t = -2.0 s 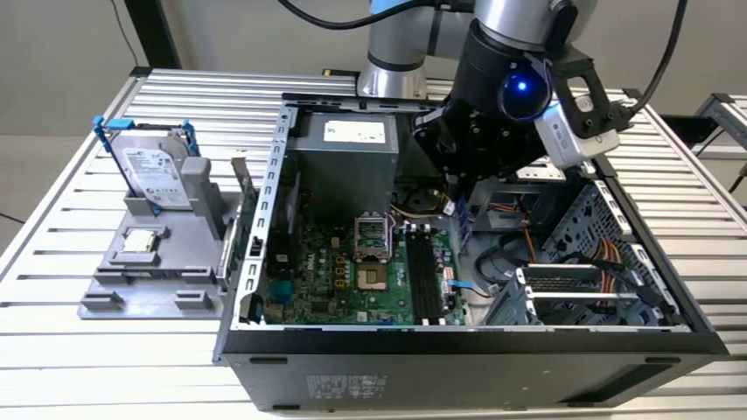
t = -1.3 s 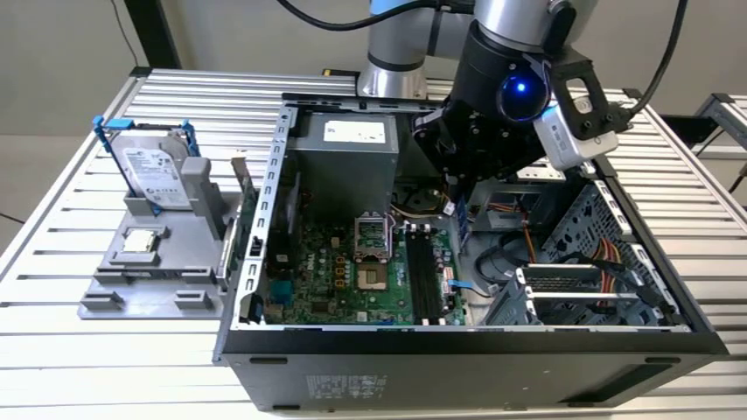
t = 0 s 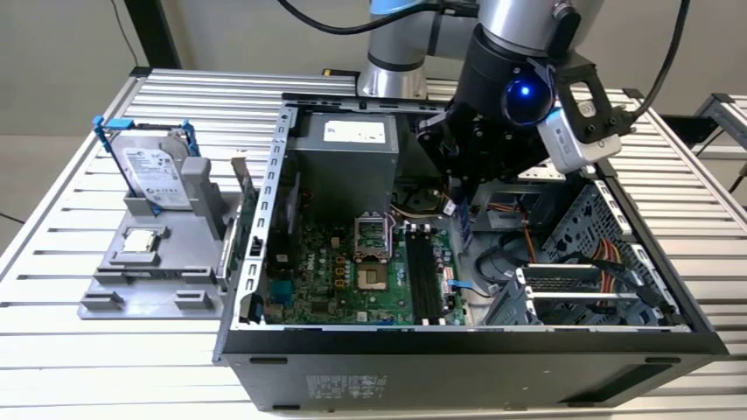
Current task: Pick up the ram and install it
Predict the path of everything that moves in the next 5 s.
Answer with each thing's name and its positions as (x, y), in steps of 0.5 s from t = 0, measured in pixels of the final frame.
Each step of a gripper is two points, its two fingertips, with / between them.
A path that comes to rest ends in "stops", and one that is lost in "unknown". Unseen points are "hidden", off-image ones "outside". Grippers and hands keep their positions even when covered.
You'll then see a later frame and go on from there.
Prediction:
blue RAM stick: (462, 217) (464, 219) (465, 221) (466, 223) (465, 226) (464, 229) (463, 232) (462, 235) (461, 238) stops
gripper: (461, 199)/(461, 199) (463, 200)/(463, 200) (465, 202)/(465, 202) (465, 205)/(465, 205) (464, 208)/(464, 208) (463, 211)/(463, 211) (463, 214)/(463, 214) (462, 217)/(462, 217) (461, 220)/(461, 220) (460, 224)/(460, 224) (460, 227)/(460, 227)

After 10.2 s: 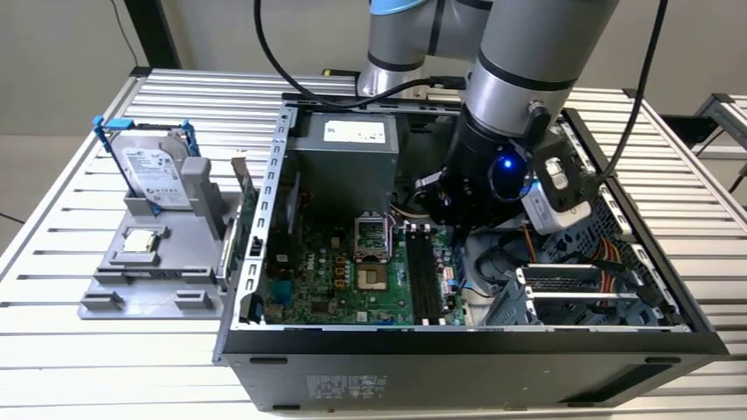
blue RAM stick: (456, 257) (455, 258) (454, 259) (453, 261) (451, 264) (450, 266) (449, 268) (447, 270) (445, 272) stops
gripper: (455, 241)/(455, 241) (454, 243)/(454, 243) (453, 245)/(453, 245) (452, 247)/(452, 247) (451, 249)/(451, 249) (450, 252)/(450, 252) (448, 255)/(448, 255) (446, 257)/(446, 257) (445, 259)/(445, 259) stops

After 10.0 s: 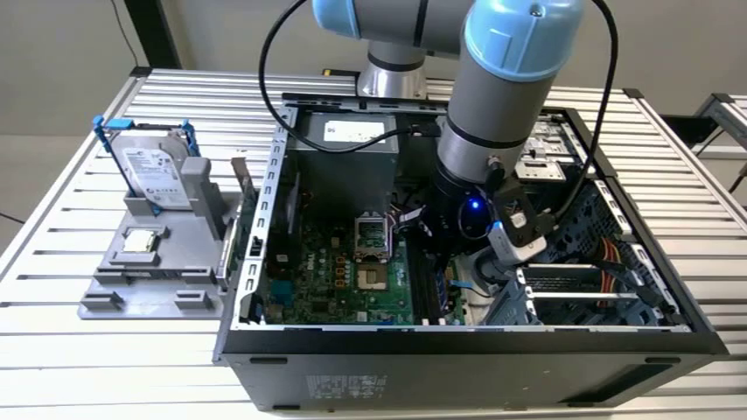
gripper: (438, 267)/(438, 267) (437, 269)/(437, 269) (436, 270)/(436, 270) (436, 270)/(436, 270) (436, 270)/(436, 270) (436, 270)/(436, 270) (470, 265)/(406, 264) (470, 265)/(406, 263) (472, 261)/(407, 260) (475, 256)/(409, 254) (477, 252)/(410, 250)

